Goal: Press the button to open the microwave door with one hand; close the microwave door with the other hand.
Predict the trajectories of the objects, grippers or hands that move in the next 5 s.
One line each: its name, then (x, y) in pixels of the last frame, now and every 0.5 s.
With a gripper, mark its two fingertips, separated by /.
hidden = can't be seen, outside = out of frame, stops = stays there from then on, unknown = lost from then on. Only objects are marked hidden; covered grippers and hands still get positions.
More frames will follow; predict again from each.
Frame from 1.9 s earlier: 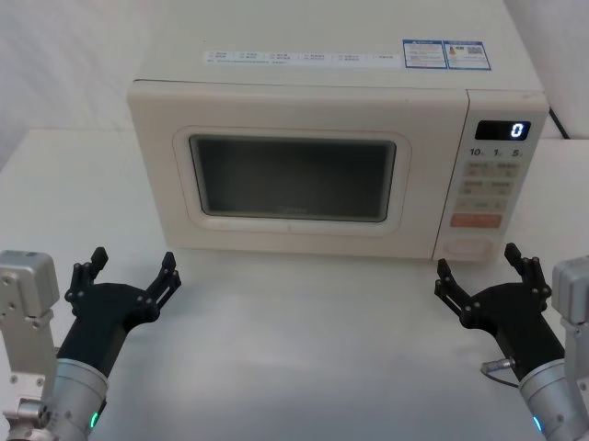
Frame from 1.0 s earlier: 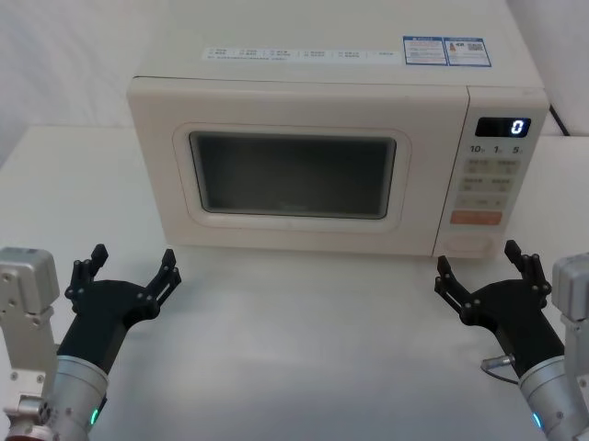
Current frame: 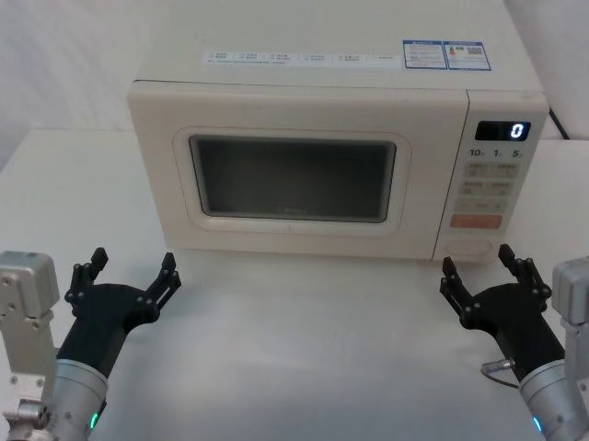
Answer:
cream microwave door with window: (298, 171) (298, 171) (298, 171) (298, 171) (298, 171) (298, 171) (298, 171) (298, 171) (298, 171) (275, 220) (206, 262)
right gripper: (448, 260)/(504, 247) (465, 258)/(490, 252) (474, 258)/(485, 256) (479, 260)/(487, 259) (479, 259)/(486, 259) (472, 255)/(480, 254) (465, 250)/(472, 249) (462, 244)/(469, 243) (460, 242)/(469, 241) (463, 241)/(470, 241) (471, 248)/(479, 247)

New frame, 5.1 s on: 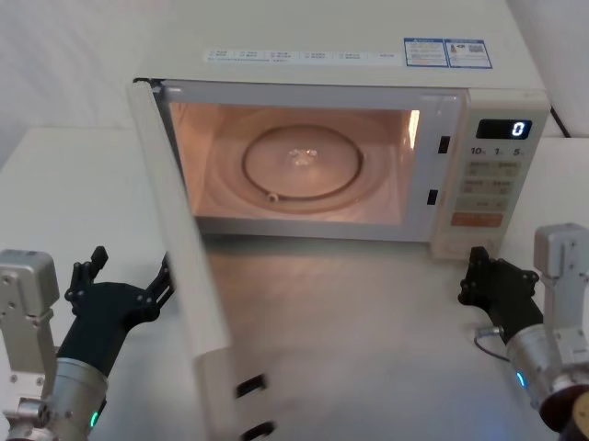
right gripper: (474, 250)/(482, 249) (492, 270)/(500, 269) (503, 261)/(527, 258) (492, 262)/(538, 257) (483, 263)/(547, 256) stops

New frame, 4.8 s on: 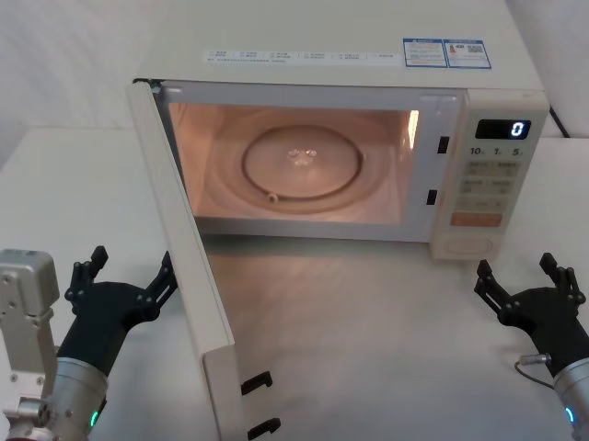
cream microwave door with window: (190, 268) (190, 268) (190, 268) (190, 268) (190, 268) (190, 268) (190, 268) (190, 268) (190, 268) (240, 254) (264, 238)
left gripper: (101, 250)/(169, 255) (101, 250)/(169, 255) (103, 249)/(167, 253) (117, 247)/(154, 250) (125, 251)/(142, 253) (125, 245)/(133, 246) (100, 230)/(109, 232) (84, 221)/(93, 224) (128, 212)/(139, 216) (195, 199)/(204, 203) (226, 186)/(235, 191)

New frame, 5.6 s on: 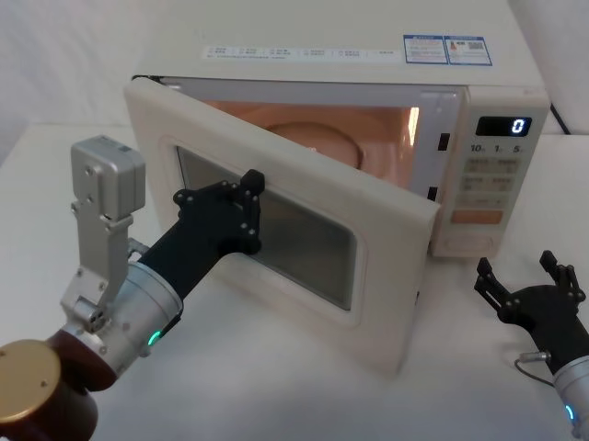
cream microwave door with window: (282, 220) (290, 204) (295, 191) (298, 182) (298, 176) (298, 173) stops
left gripper: (251, 172)/(261, 176) (269, 152)/(278, 156) (288, 139)/(297, 142) (301, 127)/(310, 130) (297, 126)/(306, 130) (296, 122)/(306, 125) (295, 120)/(304, 123) (281, 125)/(295, 129) (248, 141)/(272, 147) (215, 158)/(250, 166) (165, 185)/(220, 197)

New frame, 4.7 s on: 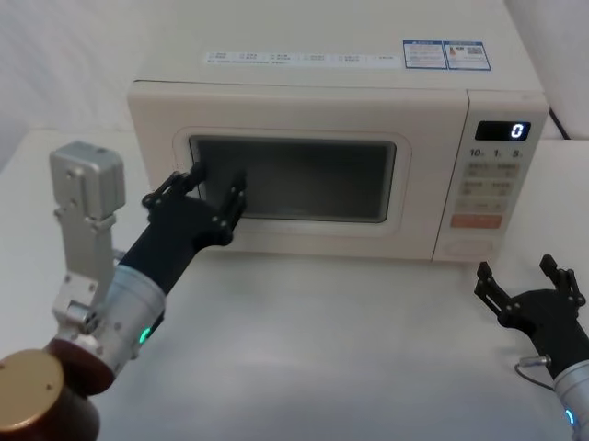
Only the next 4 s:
left gripper: (202, 164)/(241, 174) (140, 198)/(206, 213) (128, 232)/(193, 243) stops

